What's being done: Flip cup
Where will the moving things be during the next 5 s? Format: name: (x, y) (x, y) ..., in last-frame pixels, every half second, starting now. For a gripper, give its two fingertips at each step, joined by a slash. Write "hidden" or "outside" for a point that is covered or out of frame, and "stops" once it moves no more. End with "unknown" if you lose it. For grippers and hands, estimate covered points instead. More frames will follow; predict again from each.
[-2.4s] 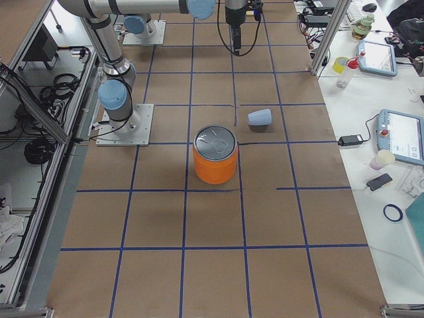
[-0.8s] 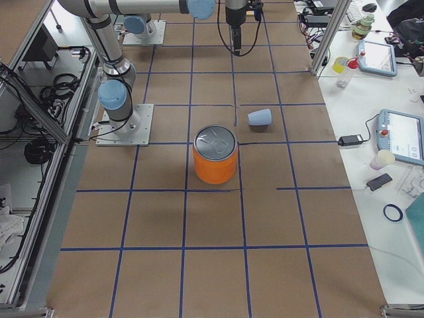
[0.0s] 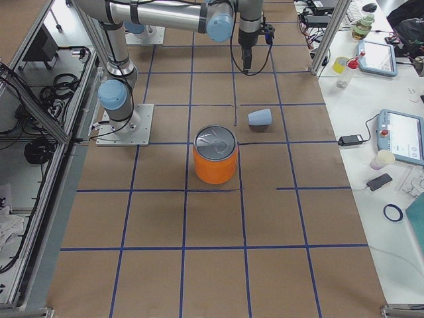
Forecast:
light blue cup: (260, 117) (260, 117) (260, 117) (260, 116) (261, 112) (262, 109) (255, 88) (248, 67) (243, 58) (240, 61) (237, 63)
left gripper: (246, 73)/(246, 64) (255, 94)/(254, 84) (263, 114)/(262, 104) (268, 123)/(267, 112) (269, 119)/(268, 109) (270, 115)/(268, 105) (263, 90)/(257, 83) (256, 66)/(246, 60) (251, 55)/(239, 52) (248, 57)/(235, 55) (245, 59)/(231, 59)

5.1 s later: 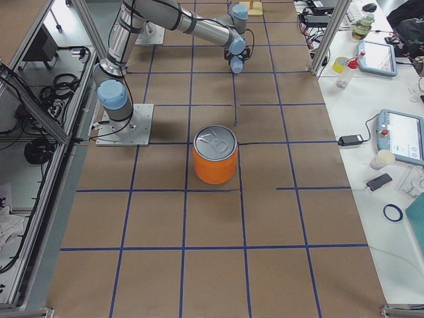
left gripper: (244, 60)/(230, 60) (246, 55)/(229, 55) (251, 49)/(232, 48) (252, 46)/(234, 44) (245, 51)/(232, 46) (241, 53)/(233, 46) (240, 52)/(235, 44) (240, 50)/(237, 42) stops
right gripper: outside outside outside outside outside outside outside (237, 41)/(237, 35) (237, 47)/(237, 41) (237, 54)/(237, 49) (241, 50)/(240, 45)

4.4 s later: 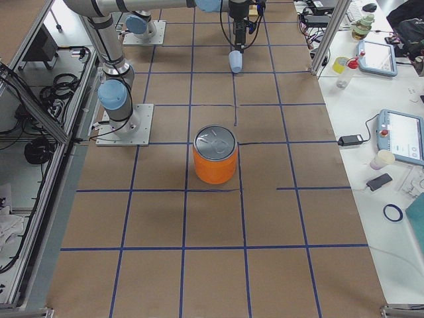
light blue cup: (235, 62) (239, 58) (242, 54) (246, 48) (251, 35) (254, 26) stops
right gripper: (237, 54)/(237, 49) (240, 50)/(240, 46) (244, 47)/(243, 42) (248, 41)/(246, 37) (252, 29)/(251, 25) (256, 21)/(255, 16) (258, 21)/(256, 16) (259, 21)/(258, 16) (259, 22)/(258, 16) (258, 23)/(257, 16) outside

